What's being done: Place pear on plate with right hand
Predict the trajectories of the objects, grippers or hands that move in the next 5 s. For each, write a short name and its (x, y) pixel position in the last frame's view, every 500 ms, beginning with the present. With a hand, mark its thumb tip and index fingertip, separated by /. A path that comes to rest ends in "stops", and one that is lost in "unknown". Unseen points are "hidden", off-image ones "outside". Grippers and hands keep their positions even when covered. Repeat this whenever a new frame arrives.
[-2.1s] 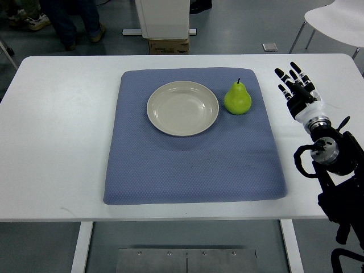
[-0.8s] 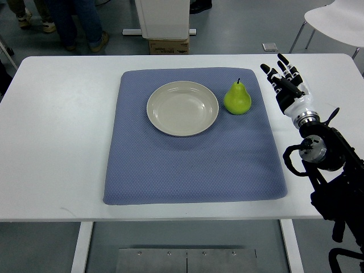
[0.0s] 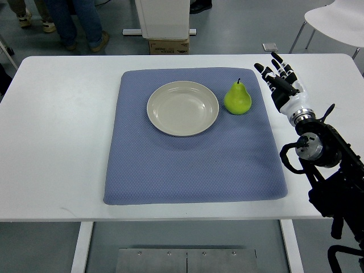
five-fingered robot hand: (255, 65)/(272, 53) (255, 60)/(272, 50) (235, 69)/(252, 54) (235, 71)/(253, 55) (231, 76)/(248, 57) (222, 88)/(235, 63) (233, 95)/(247, 70) (229, 98)/(240, 71) (224, 105)/(235, 76) (224, 107)/(232, 80) (224, 110)/(230, 84)

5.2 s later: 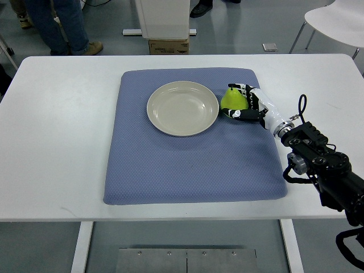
green pear: (234, 104) (234, 89) (233, 73) (220, 61) (197, 77) (184, 92) (186, 99) (186, 106) (182, 113) stops
five-fingered robot hand: (224, 110)/(229, 85) (222, 96)/(231, 72) (221, 82)/(233, 58) (208, 69)/(220, 44) (186, 86)/(196, 59) (173, 102)/(181, 75) (176, 108)/(181, 82) (179, 114)/(182, 85) (180, 118)/(182, 86) (192, 110)/(196, 77) (215, 92)/(223, 65)

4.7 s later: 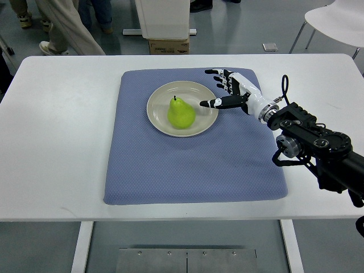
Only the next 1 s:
five-fingered robot hand: (201, 104)/(206, 72) (225, 84)/(235, 60) (249, 64)/(263, 49)

